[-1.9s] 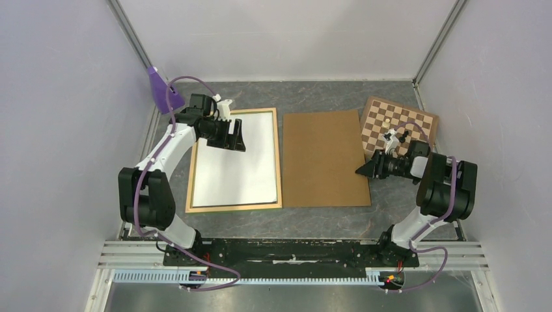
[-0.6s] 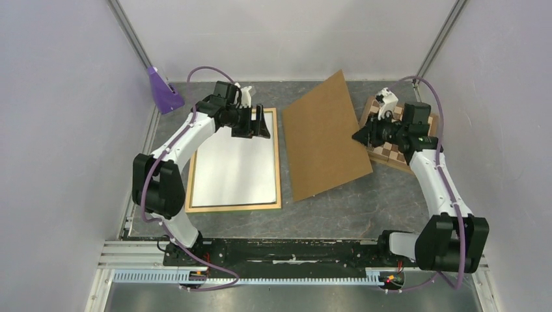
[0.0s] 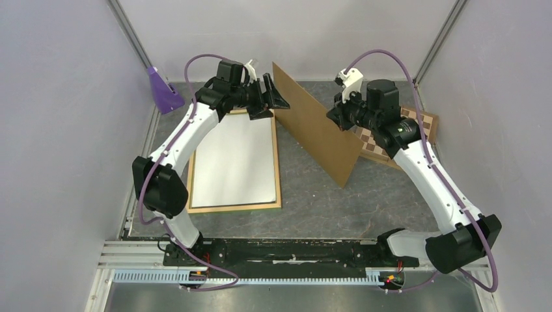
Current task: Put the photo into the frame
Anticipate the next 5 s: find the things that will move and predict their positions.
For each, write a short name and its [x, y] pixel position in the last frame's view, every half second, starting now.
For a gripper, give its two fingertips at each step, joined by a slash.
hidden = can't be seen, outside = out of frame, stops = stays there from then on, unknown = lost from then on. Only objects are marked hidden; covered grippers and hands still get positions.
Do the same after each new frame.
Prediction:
brown backing board: [317, 127] [314, 132] [312, 137] [310, 140] [310, 140] [310, 140] [307, 140] [300, 140] [297, 141] [291, 141] [288, 141]
robot's left gripper: [274, 114]/[289, 106] [285, 101]/[298, 88] [288, 109]/[301, 96] [287, 122]/[297, 112] [288, 122]/[294, 115] [289, 123]/[294, 117] [285, 126]/[290, 121] [279, 131]/[284, 127] [273, 139]/[278, 137] [272, 139]/[276, 137] [267, 137]/[270, 135]
robot's right gripper: [327, 113]/[327, 113] [320, 117]/[320, 117] [306, 124]/[306, 124] [297, 129]/[297, 129] [296, 129]/[296, 129] [290, 138]/[297, 131] [286, 143]/[299, 128] [302, 126]/[317, 113] [309, 138]/[323, 126] [311, 140]/[325, 128] [309, 149]/[322, 136]

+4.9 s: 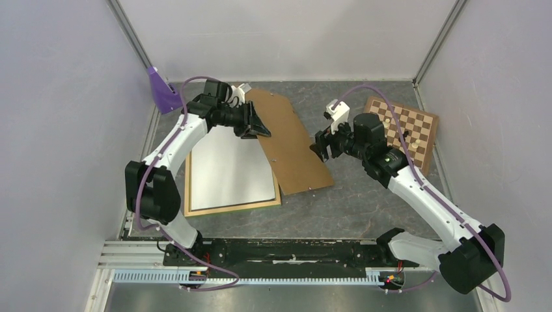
brown backing board: [287, 140] [291, 142] [289, 140] [287, 139] [280, 135] [275, 134] [275, 134] [275, 135] [262, 139] [258, 144] [257, 145]
robot's left gripper: [267, 137]/[271, 134] [266, 141]/[270, 138] [266, 141]/[271, 137] [266, 141]/[269, 138] [260, 136]/[262, 132] [254, 133]/[256, 129] [253, 133]/[254, 129] [251, 131]/[253, 128] [237, 141]/[239, 138] [230, 149]/[232, 146] [230, 155]/[232, 151]
robot's right gripper: [310, 146]/[323, 134] [295, 162]/[305, 149] [287, 165]/[296, 152] [284, 166]/[292, 152] [288, 161]/[297, 148] [290, 158]/[300, 144] [303, 163]/[317, 138] [313, 189]/[320, 162] [313, 190]/[320, 164] stops

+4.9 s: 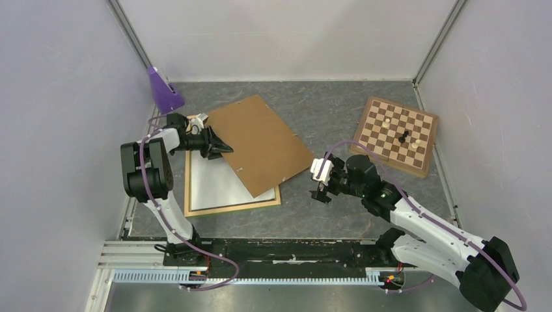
brown backing board: [257, 145] [255, 144] [253, 142] [250, 141] [243, 141] [235, 150] [230, 159] [226, 160] stops
robot's left gripper: [230, 154]/[232, 150] [229, 154]/[232, 146] [227, 148]/[228, 144] [225, 141]/[225, 141] [217, 133]/[217, 133] [206, 148]/[206, 148] [199, 153]/[199, 153] stops
robot's right gripper: [309, 191]/[316, 166] [309, 192]/[316, 167] [309, 192]/[317, 168] [310, 193]/[318, 168] [310, 193]/[318, 169] [310, 193]/[318, 169] [304, 185]/[313, 162] [283, 175]/[292, 153] [272, 168]/[278, 148] [269, 167]/[274, 148] [270, 162]/[275, 143]

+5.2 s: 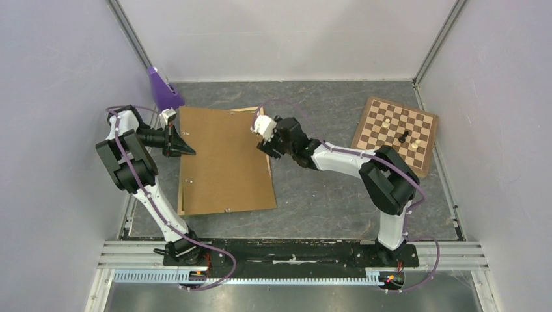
brown backing board: [224, 159] [224, 159] [223, 160] [221, 162] [222, 163] [226, 163] [242, 163] [257, 162] [271, 161] [277, 160] [280, 159]
wooden frame with white photo: [223, 159] [223, 159] [223, 159] [223, 159] [224, 159] [228, 159] [244, 161] [263, 163] [281, 166] [288, 164] [289, 164]
robot's left gripper: [195, 153]/[195, 153] [194, 152]/[194, 152] [193, 154]/[193, 154] [191, 158]/[191, 158] [191, 158]/[191, 158] [192, 158]/[192, 158] [213, 154]/[213, 154] [236, 151]/[236, 151] [242, 151]/[242, 151] [249, 151]/[249, 151] [251, 152]/[251, 152]
robot's right gripper: [269, 147]/[280, 130] [263, 143]/[276, 132] [264, 140]/[277, 131] [260, 138]/[272, 131] [261, 138]/[268, 134] [268, 139]/[273, 137] [289, 143]/[293, 141] [312, 148]/[316, 145] [320, 147]/[324, 145] [325, 142]/[328, 141] [326, 141]/[329, 140]

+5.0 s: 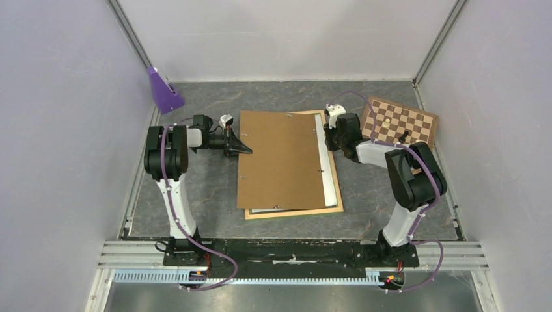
robot's right gripper: [326, 141]/[329, 140] [326, 141]/[329, 140] [326, 141]/[329, 140] [326, 141]/[329, 140] [326, 141]/[329, 140] [326, 141]/[329, 140] [327, 146]/[335, 142] [328, 158]/[335, 153] [330, 163]/[335, 159] stops

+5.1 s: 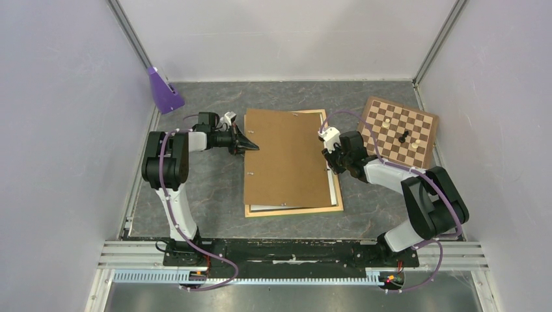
robot's right gripper: [328, 165]/[333, 162] [328, 166]/[332, 162] [325, 167]/[329, 163] [319, 173]/[321, 169] [316, 179]/[319, 173] [321, 163]/[324, 156] [322, 162]/[325, 155] [323, 168]/[325, 160] [322, 168]/[324, 161] [322, 170]/[323, 164] [321, 173]/[323, 166]

